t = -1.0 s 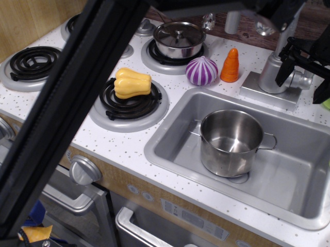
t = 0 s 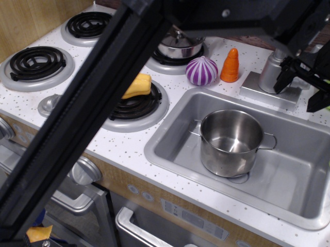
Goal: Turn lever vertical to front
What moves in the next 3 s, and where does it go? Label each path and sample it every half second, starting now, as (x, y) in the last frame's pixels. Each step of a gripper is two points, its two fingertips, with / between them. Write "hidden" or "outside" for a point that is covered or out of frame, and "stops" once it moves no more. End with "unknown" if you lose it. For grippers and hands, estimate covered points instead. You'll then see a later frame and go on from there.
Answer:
silver faucet lever: (311, 67) (311, 67) (311, 67) (311, 68) (305, 82) (305, 87) (301, 95)
black robot gripper: (276, 93)/(309, 111) (285, 70)/(317, 89) (304, 41)/(329, 60) (309, 50)/(329, 67) (298, 74)/(329, 83) (292, 79)/(300, 81) (288, 88)/(295, 91)

